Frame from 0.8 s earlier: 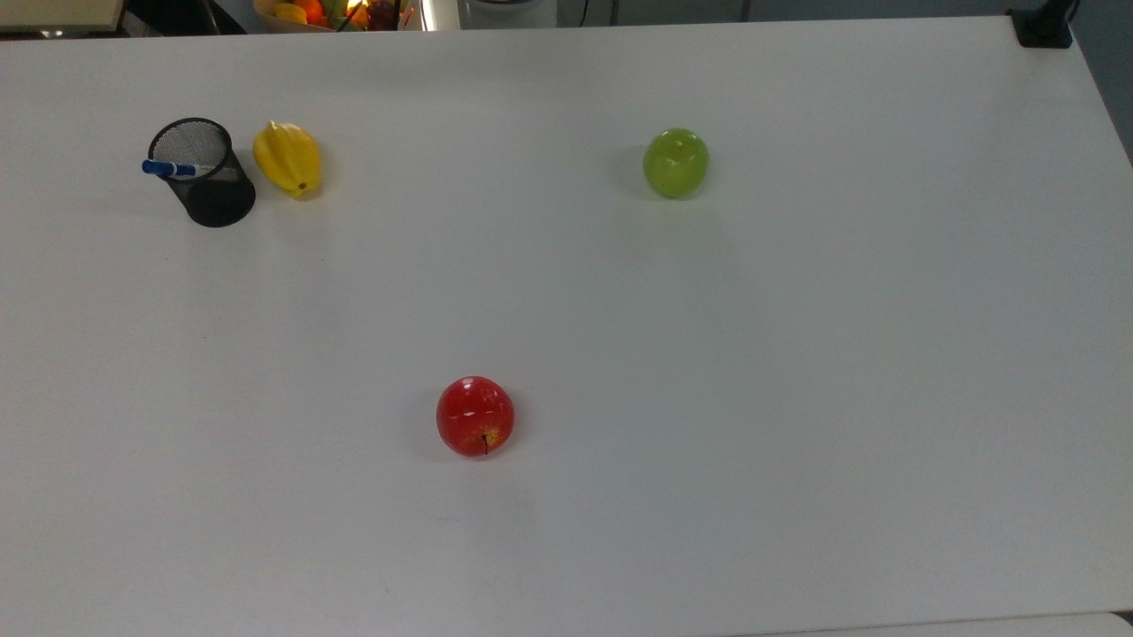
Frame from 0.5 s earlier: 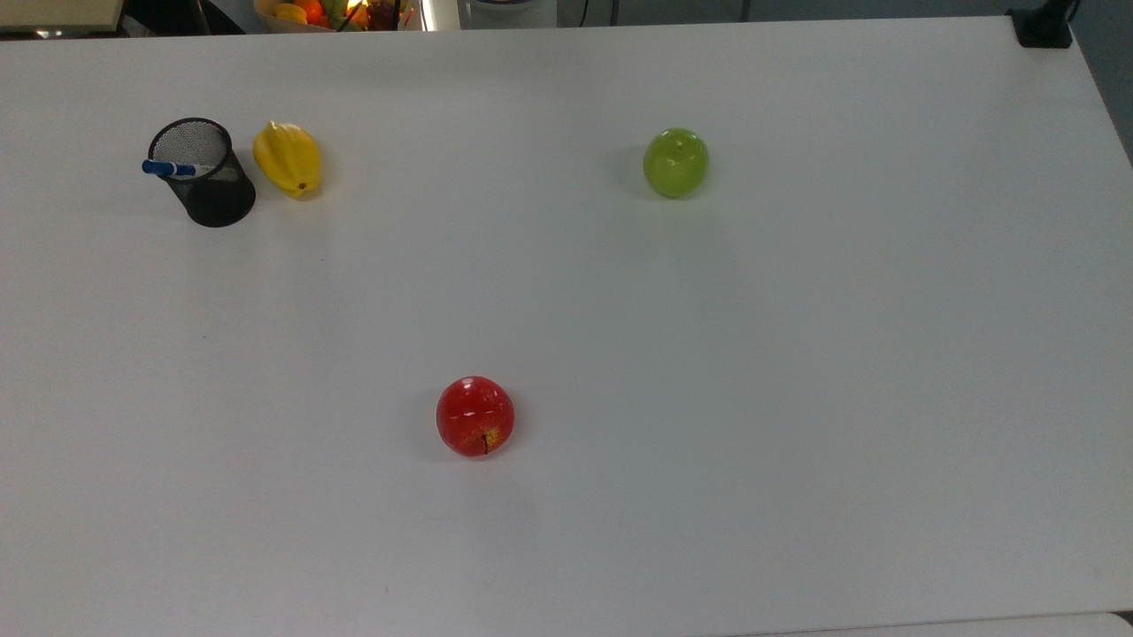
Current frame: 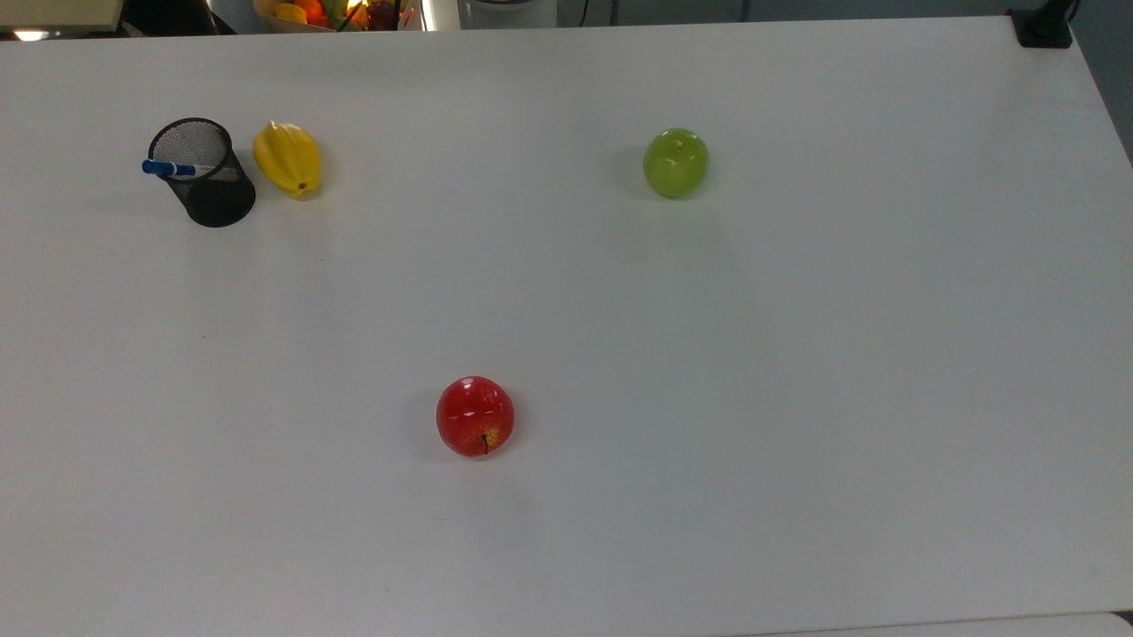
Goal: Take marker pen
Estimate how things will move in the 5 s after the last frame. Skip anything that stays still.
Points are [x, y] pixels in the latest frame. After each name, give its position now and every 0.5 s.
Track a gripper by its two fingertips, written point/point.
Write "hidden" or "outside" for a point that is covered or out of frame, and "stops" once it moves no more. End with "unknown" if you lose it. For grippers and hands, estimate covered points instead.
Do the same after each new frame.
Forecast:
blue and white marker pen: [188, 172] [188, 172] [188, 172] [188, 172] [188, 172] [191, 172] [162, 156] [159, 111] [246, 58] [423, 60] [479, 107]
gripper: outside outside [44, 70]/[105, 104] [81, 123]/[136, 154] [135, 166]/[178, 188] [154, 183]/[170, 190] [127, 170]/[139, 175] [95, 105]/[109, 110] [201, 59]/[217, 62] [401, 77]/[418, 77] [500, 138]/[515, 137]

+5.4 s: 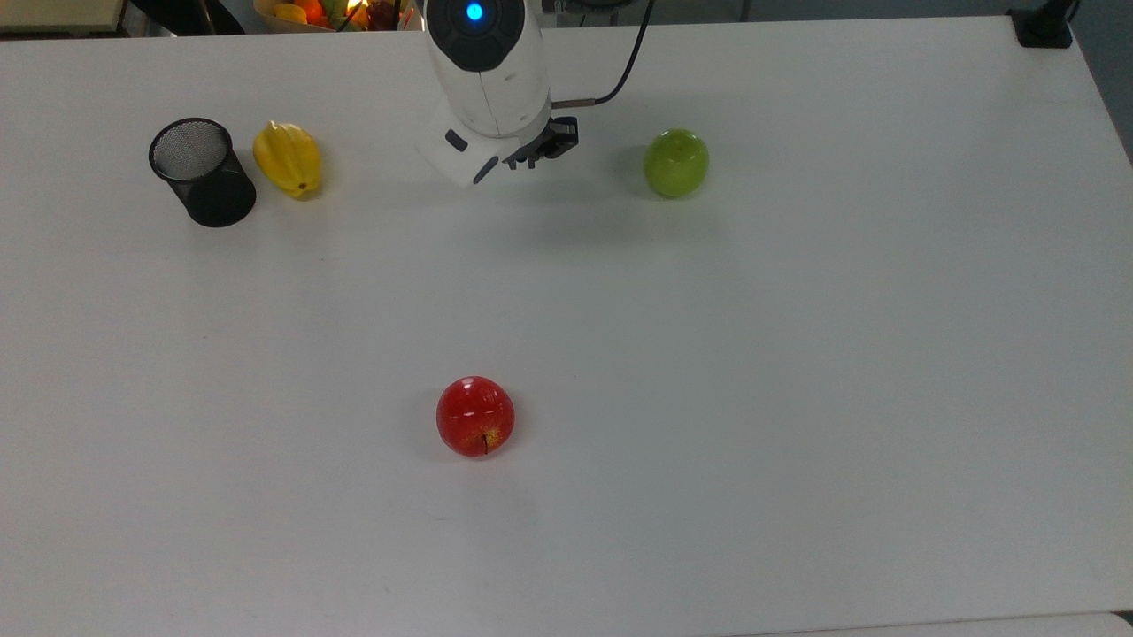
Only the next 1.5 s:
blue and white marker pen: [524, 145] [524, 162] [522, 171] [522, 172]
gripper: [517, 162]/[531, 161] [517, 184]/[531, 183] [509, 189]/[535, 187] [460, 182]/[536, 182]

